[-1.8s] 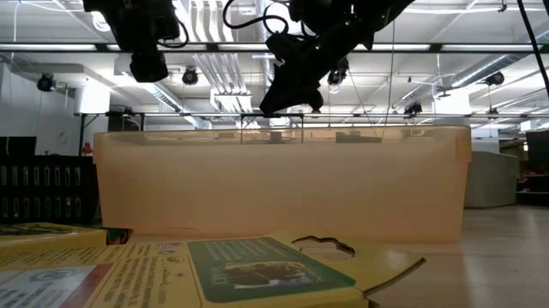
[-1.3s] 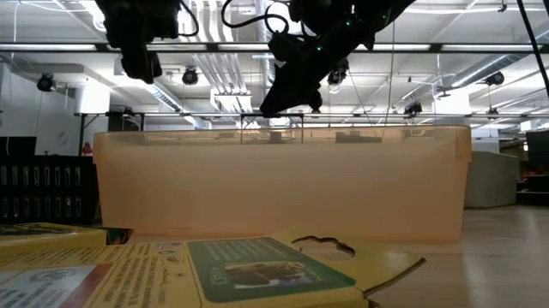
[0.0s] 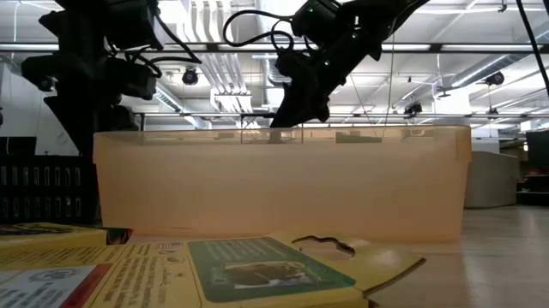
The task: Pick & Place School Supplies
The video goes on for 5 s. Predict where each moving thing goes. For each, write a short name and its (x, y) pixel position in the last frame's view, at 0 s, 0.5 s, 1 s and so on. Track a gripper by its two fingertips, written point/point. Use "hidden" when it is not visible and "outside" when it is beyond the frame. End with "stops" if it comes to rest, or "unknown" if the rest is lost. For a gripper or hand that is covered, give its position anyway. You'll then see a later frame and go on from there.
black plastic basket: (45, 192) (46, 192) (47, 192) (65, 191) (93, 189) (136, 189) (139, 189) stops
robot's left gripper: (105, 159)/(95, 153) (108, 167)/(97, 162) (105, 165)/(98, 161) (104, 164)/(102, 163) (128, 163)/(128, 164) (137, 157)/(137, 158) (137, 156)/(137, 159) (183, 69)/(183, 68) outside (75, 45)/(64, 29) (90, 71)/(79, 53)

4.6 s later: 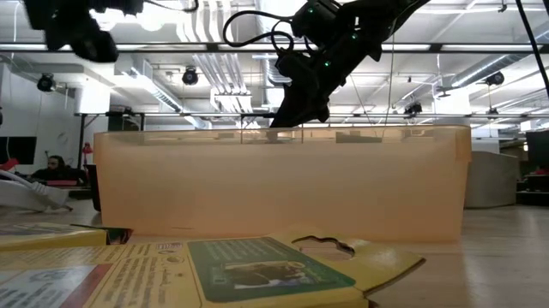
robot's left gripper: (54, 46)/(40, 27) (99, 67)/(89, 48) (65, 97)/(55, 80) (46, 74)/(30, 50) (3, 105)/outside outside outside (6, 176)/outside (3, 167)/outside outside outside

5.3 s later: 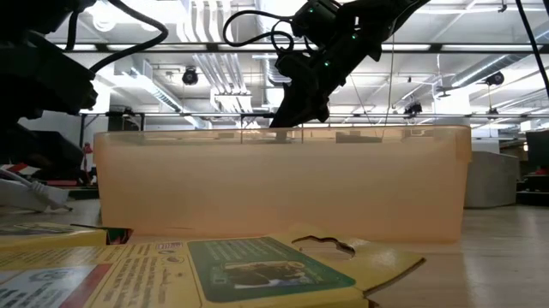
yellow crayon box: hidden hidden (3, 163) (93, 92) (156, 90) (168, 117) (155, 141) hidden hidden hidden hidden
robot's left gripper: outside outside outside (104, 48)/(104, 48) (157, 50)/(157, 50) (176, 80)/(176, 80) (156, 110)/(156, 110) (133, 140)/(133, 140) (130, 145)/(133, 143) (142, 118)/(151, 109) (156, 38)/(154, 19)

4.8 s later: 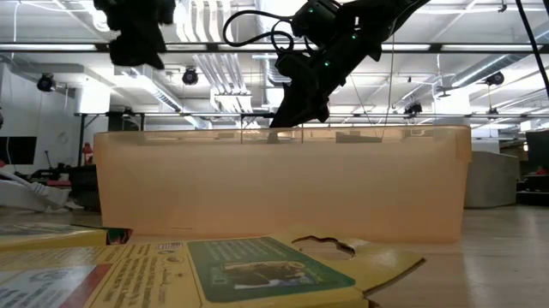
translucent orange plastic bin: (282, 184) (282, 184) (282, 184) (282, 184) (282, 184) (282, 184) (282, 184) (282, 184) (282, 184) (280, 174) (275, 148)
robot's left gripper: (162, 65)/(165, 50) (127, 5)/outside outside outside outside outside outside outside (178, 31)/(171, 11) (131, 140)/(111, 125) (47, 218)/outside

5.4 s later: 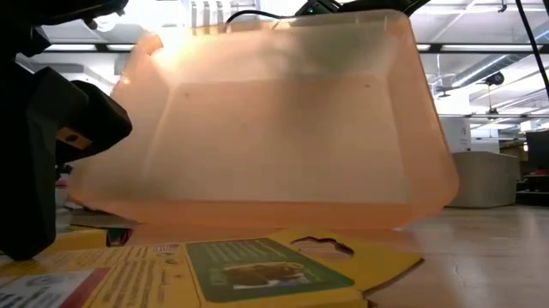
translucent orange plastic bin: (271, 127) (272, 163) (273, 184) stops
flat yellow box with hang tab: (183, 275) (171, 274) (165, 274) (154, 273) (38, 255) (2, 239) (2, 239) (2, 239) (2, 239) (1, 238) hidden
yellow crayon box: (47, 237) (47, 237) (47, 237) (47, 237) (16, 229) (9, 223) stops
robot's left gripper: (10, 261)/outside (58, 211)/(14, 209) (76, 166)/(39, 154) (44, 235)/outside outside outside (13, 74)/outside (62, 29)/outside (92, 79)/(84, 56) outside outside

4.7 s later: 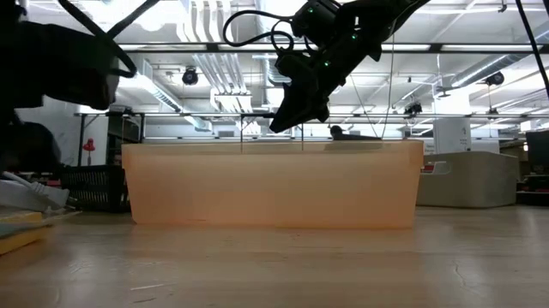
white power strip with cord: (19, 194) (19, 194) (19, 194) (19, 194) (19, 194) (19, 194) (19, 194) (18, 194) (3, 196) (11, 198) (14, 198)
robot's left gripper: outside outside outside (55, 72)/(52, 52) (61, 56)/(44, 31) (81, 17)/outside outside outside outside outside outside

